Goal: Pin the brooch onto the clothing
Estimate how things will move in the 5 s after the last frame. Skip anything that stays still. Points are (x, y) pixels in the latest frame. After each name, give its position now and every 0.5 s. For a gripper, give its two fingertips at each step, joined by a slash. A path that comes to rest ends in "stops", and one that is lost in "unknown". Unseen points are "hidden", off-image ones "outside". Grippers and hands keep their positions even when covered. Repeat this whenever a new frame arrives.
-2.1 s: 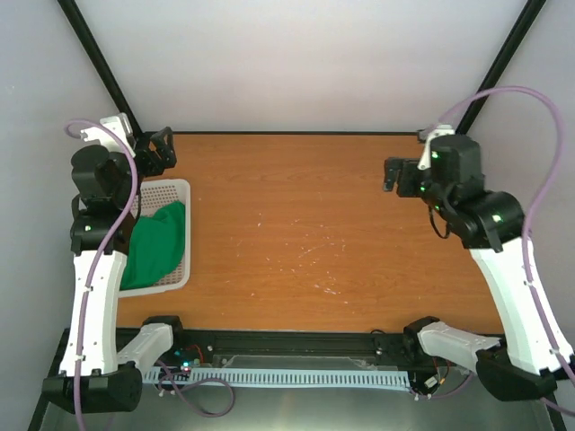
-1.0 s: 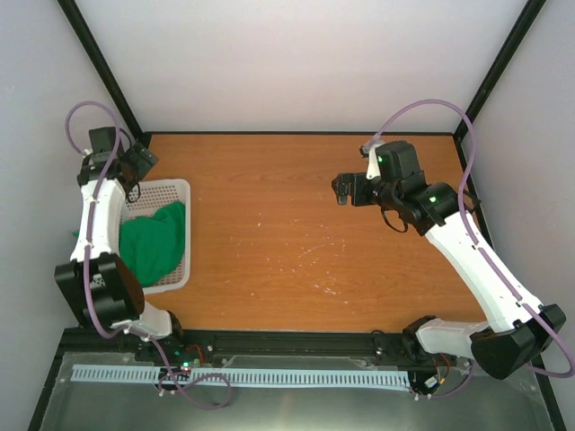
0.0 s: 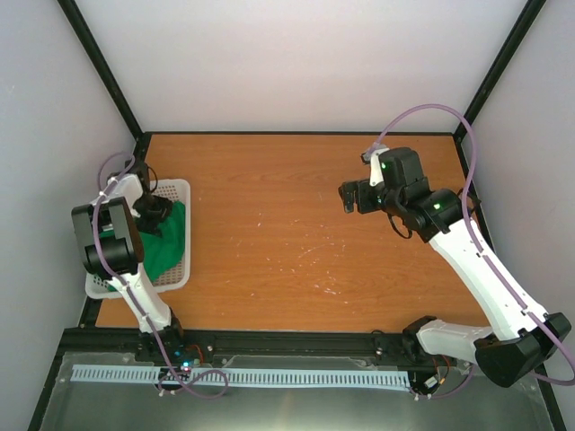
green T-shirt: (146, 244) (159, 193) (187, 89) (240, 175) (265, 229) (270, 229) (273, 227) (274, 217) (226, 51) (286, 181) (295, 232)
robot's left gripper: (160, 235)/(167, 217) (137, 162)/(137, 161) (175, 60)/(176, 60) (227, 218)/(247, 203) (223, 232)/(246, 217) (232, 253)/(250, 240) (238, 257)/(254, 245) (243, 221)/(243, 220) (236, 67)/(237, 67) (250, 251)/(267, 251) (269, 212)/(291, 209)
robot's right gripper: (340, 190)/(377, 183) (340, 189)/(376, 183) (347, 166)/(386, 163) (338, 187)/(373, 180) (287, 243)/(311, 236) (278, 194)/(299, 193) (262, 190)/(282, 185) (278, 170)/(278, 170) (349, 58)/(349, 58) (341, 192)/(351, 193) (327, 216)/(344, 216)

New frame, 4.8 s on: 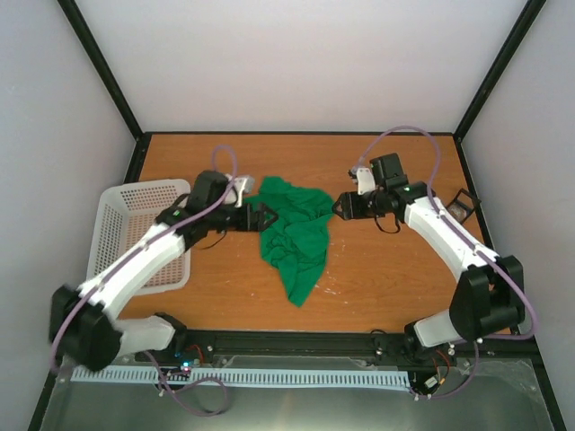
green T-shirt: (295, 232) (295, 232) (295, 232) (295, 232) (293, 209) (287, 150) (230, 161) (241, 192) (285, 243) stops
robot's left gripper: (255, 218)/(277, 217) (275, 218)/(295, 216) (280, 220)/(299, 220) (290, 225)/(305, 225) (299, 204)/(299, 204) (251, 101)/(251, 102) (185, 98)/(185, 98) (249, 113)/(249, 113) (354, 223)/(367, 229) (298, 174)/(322, 180) (322, 181)/(341, 185)
robot's right gripper: (333, 209)/(349, 208) (323, 217)/(339, 219) (319, 216)/(329, 221) (322, 215)/(330, 220) (320, 175)/(320, 175) (285, 50)/(285, 50) (262, 38)/(262, 38) (266, 100)/(266, 100) (378, 199)/(394, 208) (364, 234)/(384, 250) (362, 243)/(381, 260)

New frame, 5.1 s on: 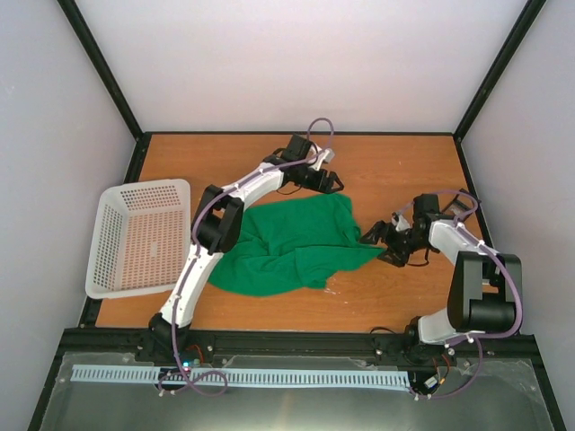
green T-shirt: (287, 246) (289, 244) (295, 215) (307, 128) (313, 188) (307, 223) (318, 221) (329, 218) (324, 222) (315, 230) (312, 237)
robot's left gripper: (327, 186)/(343, 189) (341, 200)/(347, 201) (320, 141)/(320, 141) (245, 75)/(245, 75) (206, 84)/(206, 85) (234, 132)/(257, 127) (254, 187)/(279, 184) (299, 250)/(314, 254) (287, 265)/(305, 269) (256, 280)/(283, 278) (262, 279)/(290, 274)
robot's right gripper: (361, 240)/(378, 256) (361, 243)/(372, 259) (382, 193)/(382, 193) (408, 98)/(409, 98) (430, 88)/(430, 88) (372, 117)/(390, 124) (349, 196)/(375, 205) (358, 235)/(380, 243) (351, 252)/(370, 261) (329, 269)/(351, 278) (345, 258)/(368, 267)

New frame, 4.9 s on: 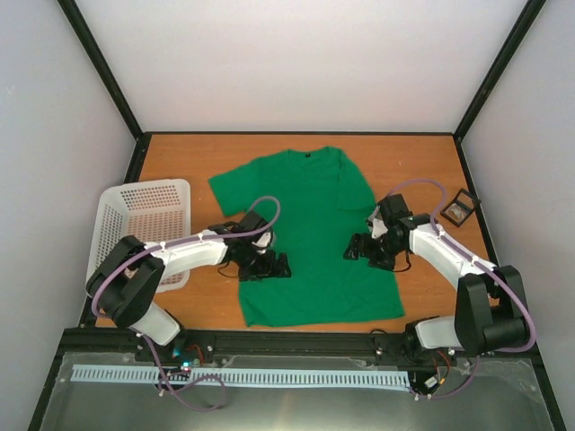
robot's left gripper: (262, 279)/(290, 276) (248, 282)/(275, 273) (252, 197)/(280, 195) (237, 166)/(271, 173) (237, 168)/(270, 177) (236, 169)/(270, 177) (237, 169)/(270, 178) (236, 170)/(270, 179) (235, 176)/(268, 185) (235, 177)/(269, 185) (238, 173)/(272, 177)
robot's right gripper: (345, 256)/(368, 264) (349, 272)/(371, 285) (342, 221)/(370, 222) (333, 204)/(351, 201) (326, 208)/(339, 205) (329, 212)/(340, 209) (337, 211)/(339, 211) (353, 194)/(353, 194) (403, 143)/(403, 143) (408, 153)/(411, 153) (378, 176)/(390, 179)

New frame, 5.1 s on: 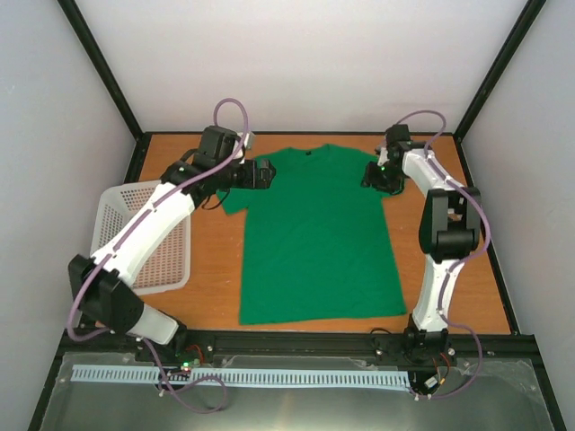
robot's left gripper: (241, 171)/(273, 171) (261, 169)/(287, 162) (259, 169)/(281, 161) (249, 161)/(271, 153) (249, 149)/(275, 146) (240, 162)/(267, 166) (245, 173)/(269, 176) stops
robot's right gripper: (362, 185)/(375, 189) (349, 224)/(369, 230) (347, 240)/(370, 248) (356, 238)/(382, 247) (388, 206)/(419, 217) (433, 194)/(463, 207) (443, 211)/(458, 209) (439, 201)/(461, 203) (445, 204)/(464, 214) (452, 204)/(467, 215) (449, 207)/(464, 218)

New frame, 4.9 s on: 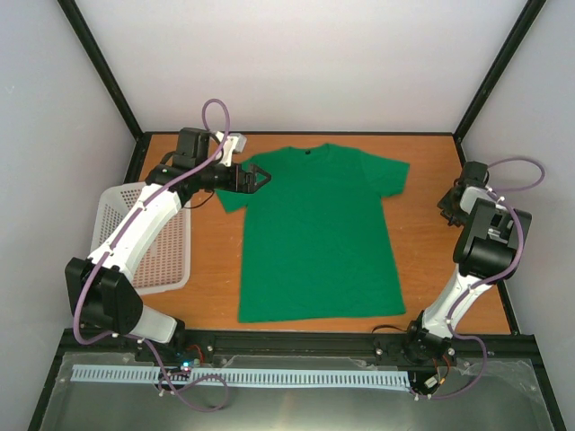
robot's left gripper: (246, 175)/(269, 177) (246, 175)/(269, 177) (246, 174)/(269, 177) (247, 174)/(270, 177) (247, 174)/(270, 176) (248, 174)/(270, 176) (248, 174)/(271, 176) (249, 174)/(271, 176) (249, 175)/(272, 177) (255, 190)/(273, 192) (251, 192)/(270, 192)
robot's right gripper: (449, 207)/(464, 218) (449, 209)/(464, 220) (450, 207)/(463, 217) (449, 205)/(463, 216) (449, 206)/(463, 216) (449, 207)/(462, 217) (451, 209)/(461, 216) (450, 208)/(461, 215) (436, 196)/(448, 201) (358, 215)/(369, 219) (359, 200)/(376, 196)

